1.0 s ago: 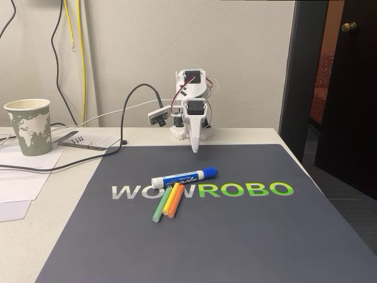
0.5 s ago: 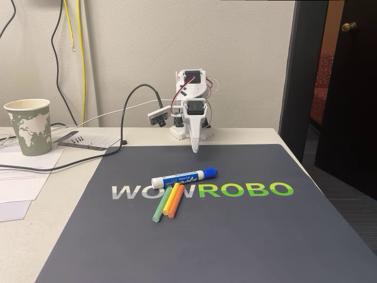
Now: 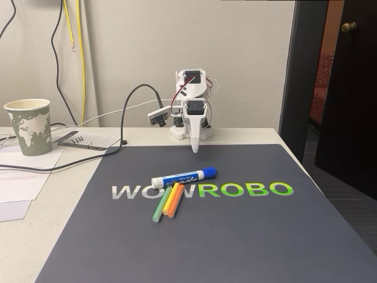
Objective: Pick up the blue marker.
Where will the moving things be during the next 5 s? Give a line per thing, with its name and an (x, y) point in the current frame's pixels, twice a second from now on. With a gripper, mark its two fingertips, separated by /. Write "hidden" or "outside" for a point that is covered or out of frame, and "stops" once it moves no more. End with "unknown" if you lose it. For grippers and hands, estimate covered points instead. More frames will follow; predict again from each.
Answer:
gripper: (197, 152)/(197, 152) (194, 150)/(194, 150) (190, 139)/(190, 138) (186, 140)/(186, 140) (184, 143)/(184, 143) (185, 147)/(186, 147) (187, 146)/(188, 147) (189, 154)/(189, 154) (189, 167)/(189, 167) (189, 172)/(193, 175) (189, 178)/(194, 182)

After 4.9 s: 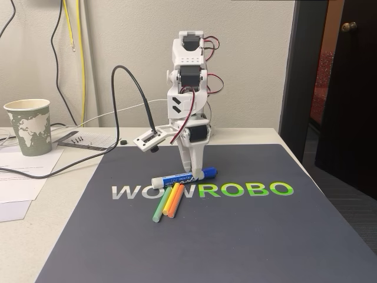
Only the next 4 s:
blue marker: (184, 177) (184, 177) (184, 171) (184, 165) (184, 151) (192, 113) (192, 103) stops
green chalk stick: (162, 205) (162, 205) (160, 205) (158, 205) (156, 205) stops
orange chalk stick: (176, 201) (176, 201) (181, 202) (187, 202) (190, 203) stops
gripper: (189, 176)/(194, 180) (189, 181)/(194, 185) (189, 181)/(192, 184) (189, 181)/(192, 183) (190, 155)/(192, 156) (199, 115)/(199, 112) (199, 109)/(198, 105) stops

